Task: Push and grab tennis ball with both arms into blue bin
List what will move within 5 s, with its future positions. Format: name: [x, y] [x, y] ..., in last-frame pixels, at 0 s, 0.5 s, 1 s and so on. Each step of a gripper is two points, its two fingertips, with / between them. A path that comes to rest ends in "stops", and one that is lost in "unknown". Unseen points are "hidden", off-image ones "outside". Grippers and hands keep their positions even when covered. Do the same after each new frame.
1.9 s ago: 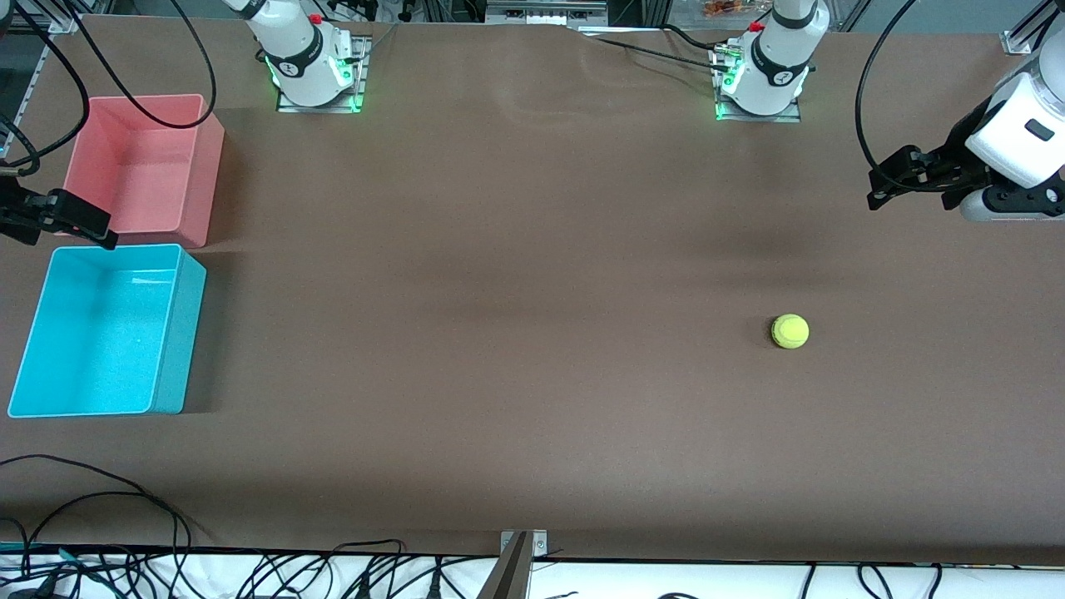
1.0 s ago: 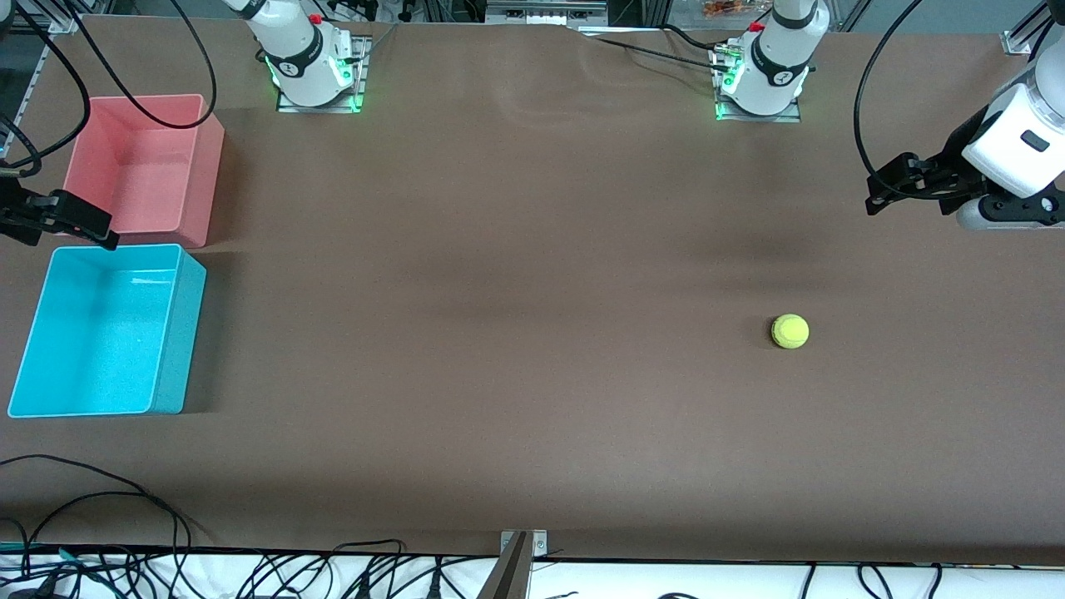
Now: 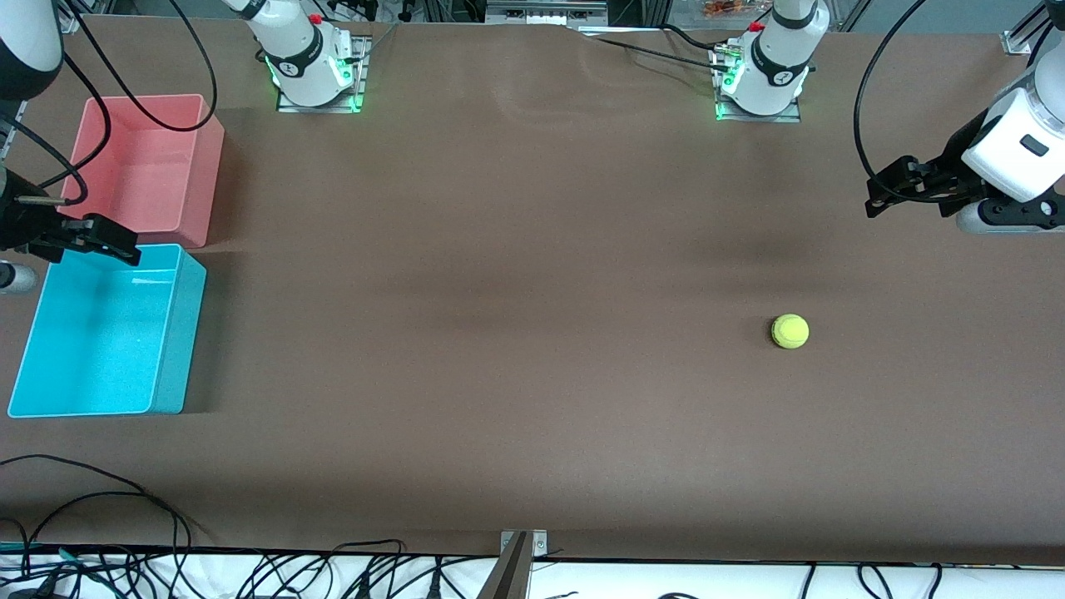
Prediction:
robot's left gripper: [872, 209]/[939, 209] [871, 209]/[939, 209] [871, 210]/[939, 209] [871, 210]/[939, 209] [871, 210]/[939, 209] [871, 210]/[939, 210] [874, 210]/[942, 210] [873, 210]/[941, 210] [876, 218]/[943, 217] [869, 227]/[933, 225] [873, 246]/[932, 242]
robot's right gripper: [63, 256]/[134, 259] [67, 256]/[136, 261] [75, 256]/[143, 260] [76, 253]/[143, 256] [77, 252]/[145, 256] [78, 252]/[145, 256] [79, 252]/[146, 256] [84, 254]/[151, 257] [85, 254]/[152, 257] [92, 253]/[158, 256] [102, 256]/[168, 257]

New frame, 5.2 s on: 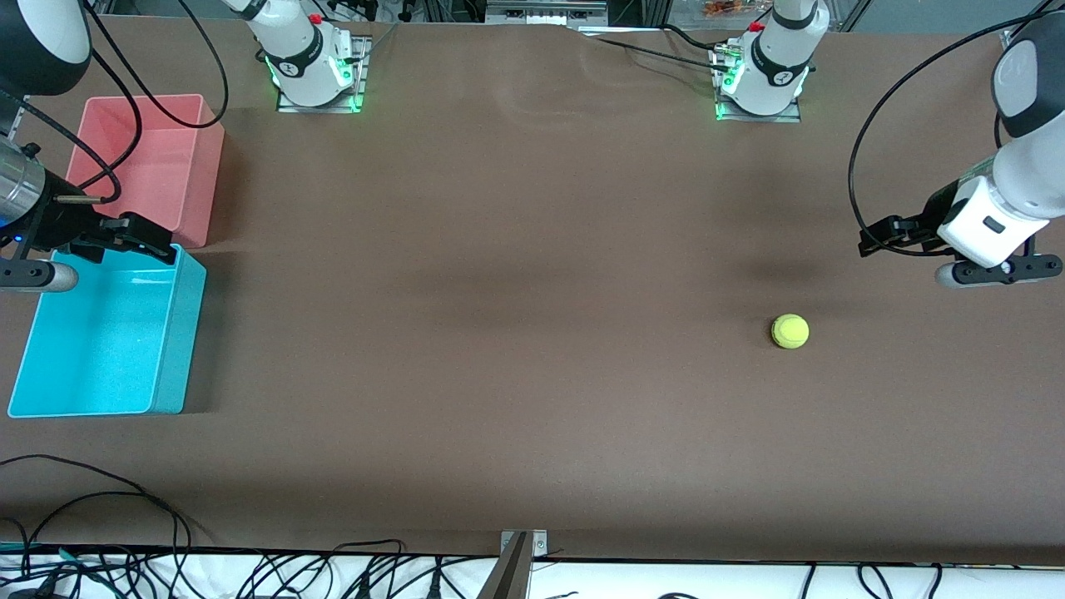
robot's left gripper: [864, 249]/[921, 244] [846, 259]/[899, 254] [834, 255]/[885, 254] [847, 251]/[874, 260] [871, 266]/[872, 266] [871, 278]/[871, 279] [857, 290]/[858, 291] [844, 295]/[844, 295] [838, 311]/[838, 311] [837, 330]/[837, 330] [828, 340]/[828, 340]

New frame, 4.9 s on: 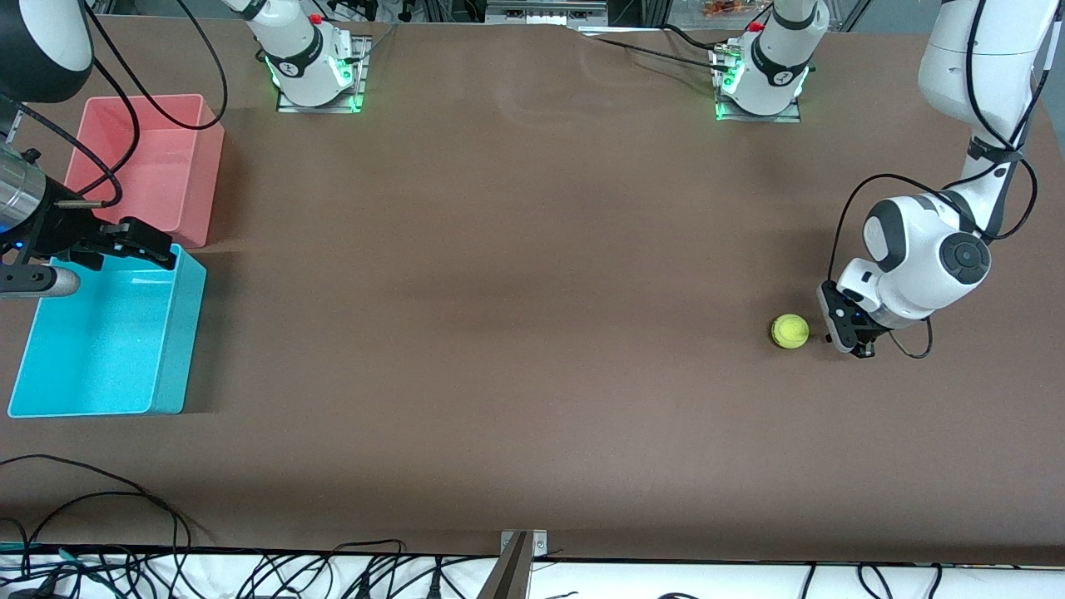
yellow tennis ball: [790, 331] [785, 329] [761, 321] [692, 293] [619, 264] [553, 238] [502, 219] [462, 204] [437, 198] stops
robot's left gripper: [833, 339]/[833, 339] [809, 341]/[809, 341] [798, 340]/[798, 340] [716, 327]/[716, 328] [765, 339]/[765, 339] [803, 310]/[818, 327] [817, 280]/[854, 318] [822, 272]/[860, 310] [847, 261]/[893, 299] [874, 243]/[928, 278] [879, 224]/[936, 255]
robot's right gripper: [103, 264]/[169, 263] [103, 264]/[169, 263] [103, 264]/[170, 263] [103, 264]/[170, 263] [105, 264]/[171, 263] [131, 264]/[196, 261] [182, 266]/[245, 257] [186, 266]/[249, 258] [216, 254]/[279, 242] [290, 237]/[344, 221] [356, 211]/[401, 190]

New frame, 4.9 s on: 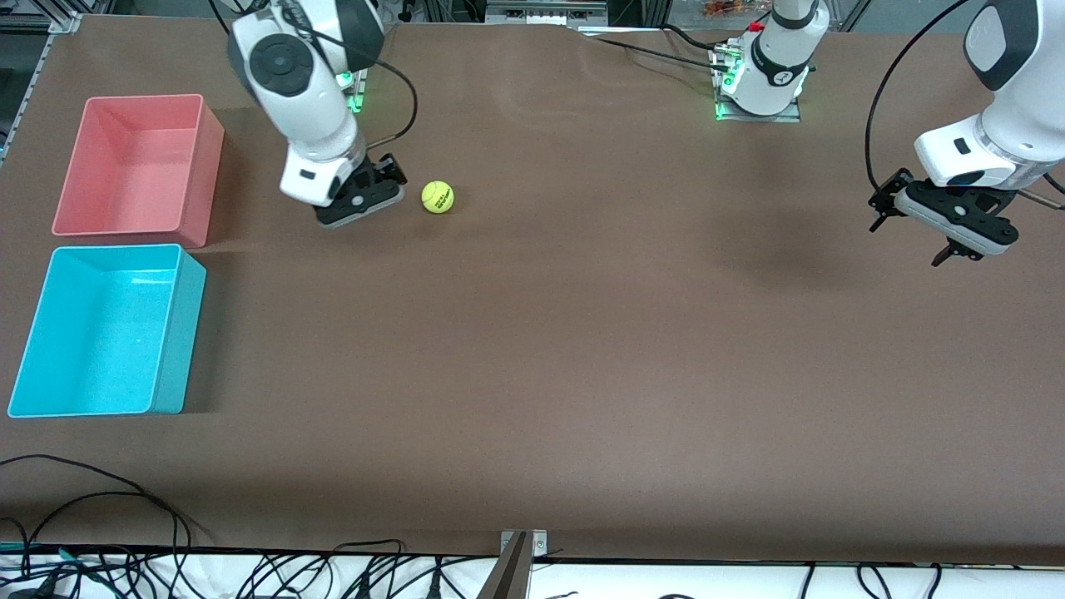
yellow tennis ball: [436, 196] [436, 196] [436, 196] [437, 196] [439, 195] [439, 195] [439, 195] [441, 194] [444, 195] [418, 214] [332, 231]
robot's left gripper: [877, 229]/[934, 260] [877, 208]/[936, 237] [883, 178]/[948, 200] [880, 161]/[948, 173] [871, 176]/[939, 180] [873, 182]/[940, 185] [872, 184]/[939, 187] [890, 188]/[957, 188] [906, 190]/[972, 188] stops
robot's right gripper: [343, 216]/[390, 197] [363, 210]/[403, 188] [396, 202]/[431, 177] [414, 200]/[446, 174] [427, 200]/[457, 173] [427, 201]/[457, 173] [422, 208]/[451, 180] [426, 207]/[452, 181] [441, 204]/[460, 183] [414, 225]/[437, 205] [289, 260]/[317, 238]

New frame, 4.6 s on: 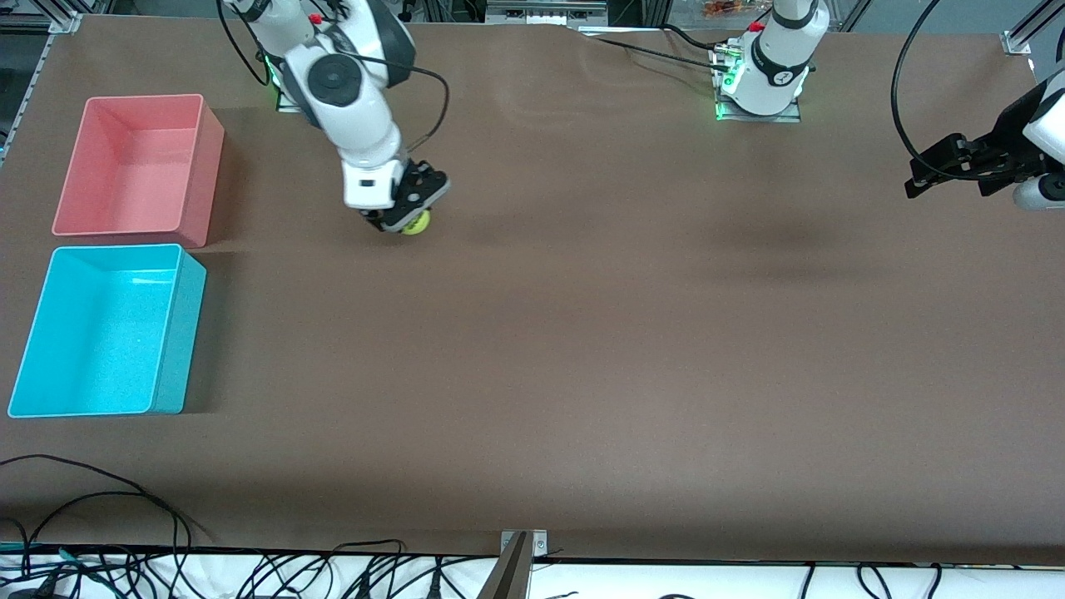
yellow tennis ball: [413, 218] [313, 234] [214, 249] [115, 265] [109, 292] [124, 304] [131, 304] stops
robot's right gripper: [395, 229]/[421, 209] [266, 266]/[292, 243] [172, 284]/[196, 256] [104, 284]/[125, 253] [99, 310]/[111, 280] [126, 317]/[135, 289] [128, 317]/[136, 288] [111, 329]/[125, 285] [105, 312]/[130, 266] [127, 294]/[173, 253] [140, 261]/[199, 231]

